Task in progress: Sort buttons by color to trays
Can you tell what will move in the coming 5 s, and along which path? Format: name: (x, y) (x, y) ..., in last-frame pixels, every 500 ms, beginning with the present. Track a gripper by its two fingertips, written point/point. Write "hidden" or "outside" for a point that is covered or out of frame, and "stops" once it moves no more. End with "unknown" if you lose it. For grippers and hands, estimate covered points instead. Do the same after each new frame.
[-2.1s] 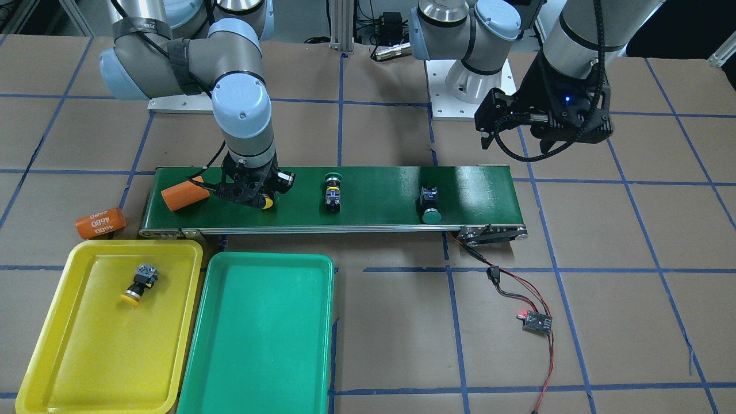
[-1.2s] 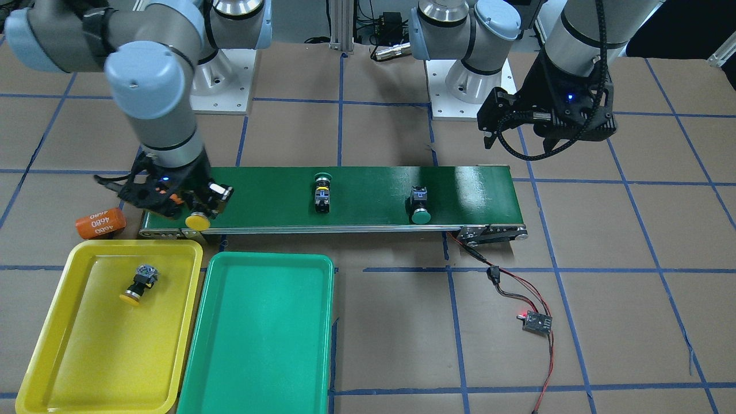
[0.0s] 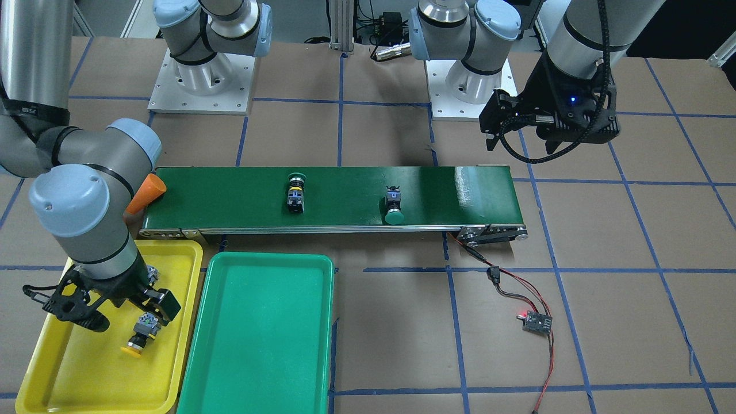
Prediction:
green push button with yellow band: (296, 192) (286, 192) (278, 193) (269, 193) (260, 195) (244, 206) (238, 233) (246, 269) (253, 305) (255, 314) (255, 314)
green-capped push button: (393, 205) (385, 205) (376, 205) (367, 205) (359, 205) (350, 205) (341, 205) (333, 205) (325, 205) (315, 205) hidden
plain orange cylinder: (144, 193) hidden hidden (123, 192) stops
robot's right gripper: (161, 322)/(119, 305) (191, 248)/(146, 234) (252, 206)/(210, 194) (278, 206)/(237, 195) (269, 201)/(246, 195) (253, 208)/(238, 204) (248, 252)/(232, 247) (259, 313)/(242, 308) (266, 291)/(223, 279) (281, 226)/(236, 215) (303, 204)/(261, 197)

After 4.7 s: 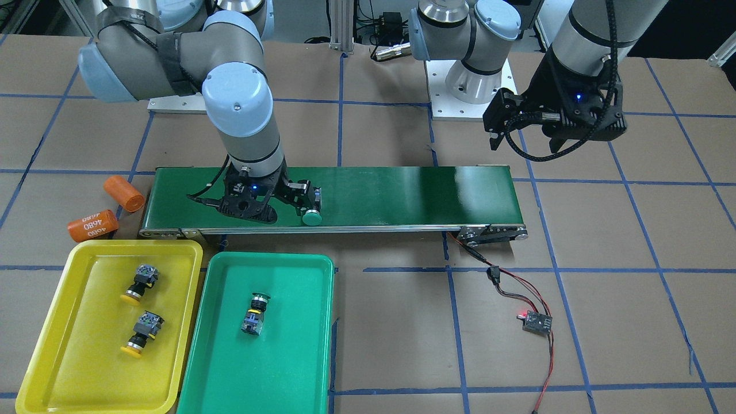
green-capped push button: (312, 206) hidden hidden hidden hidden hidden hidden hidden (222, 334) stops
robot's left gripper: (548, 149)/(494, 146) (548, 149)/(494, 146) (549, 149)/(494, 146) (549, 149)/(494, 145) (552, 141)/(497, 138) (556, 138)/(500, 135) stops
robot's right gripper: (294, 212)/(250, 204) (306, 202)/(264, 195) (310, 206)/(271, 200) (300, 208)/(278, 205) (290, 216)/(275, 214) (242, 275)/(226, 272) (232, 325)/(212, 321) (235, 290)/(186, 281) (218, 159)/(165, 148) (213, 119)/(162, 107) (209, 120)/(159, 108)

